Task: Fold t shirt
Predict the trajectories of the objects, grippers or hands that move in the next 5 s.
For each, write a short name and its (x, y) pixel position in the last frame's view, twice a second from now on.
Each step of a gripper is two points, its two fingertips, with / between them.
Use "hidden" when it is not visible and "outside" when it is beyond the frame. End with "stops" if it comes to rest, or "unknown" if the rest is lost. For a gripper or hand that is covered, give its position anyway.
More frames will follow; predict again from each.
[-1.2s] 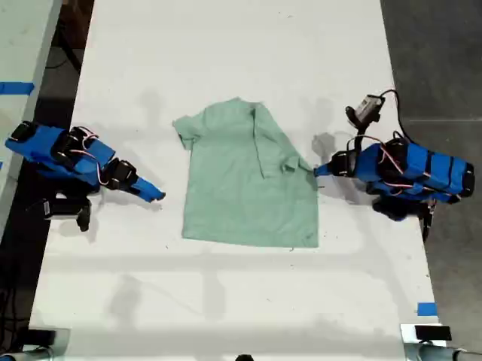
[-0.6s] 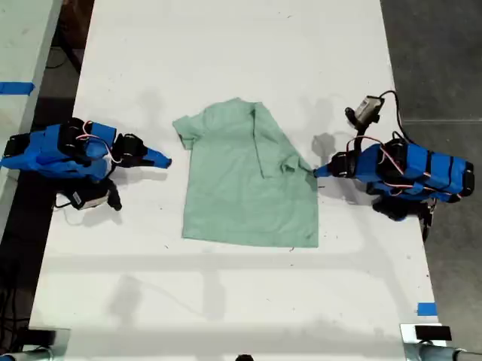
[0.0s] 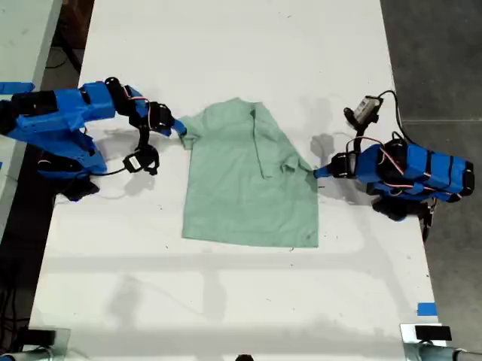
robot's left gripper: (181, 128)/(189, 127) (189, 115)/(197, 115) (188, 120)/(196, 120) (188, 124)/(188, 124) (231, 133)/(232, 133) (243, 156)/(249, 156) (194, 122)/(194, 122) (171, 156)/(171, 156) stops

